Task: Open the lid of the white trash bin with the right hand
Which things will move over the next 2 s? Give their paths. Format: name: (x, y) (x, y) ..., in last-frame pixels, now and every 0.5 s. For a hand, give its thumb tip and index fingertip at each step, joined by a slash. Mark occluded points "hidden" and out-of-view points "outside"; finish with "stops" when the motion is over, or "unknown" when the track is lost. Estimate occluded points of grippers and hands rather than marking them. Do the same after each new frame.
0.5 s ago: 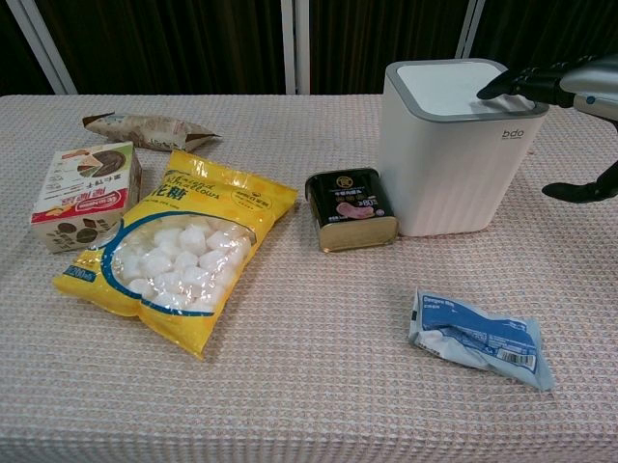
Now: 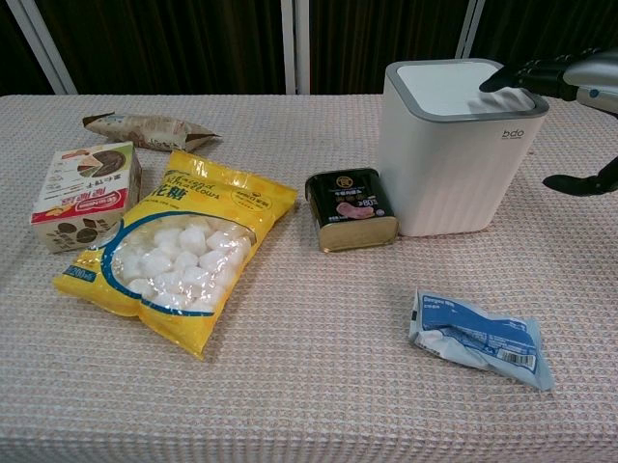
white trash bin lid: (463, 89) (463, 89) (463, 90) (477, 56) (450, 41)
right robot hand: (544, 181)/(480, 89) (538, 175)/(480, 95) (534, 180)/(477, 107) (560, 148)/(514, 35) outside

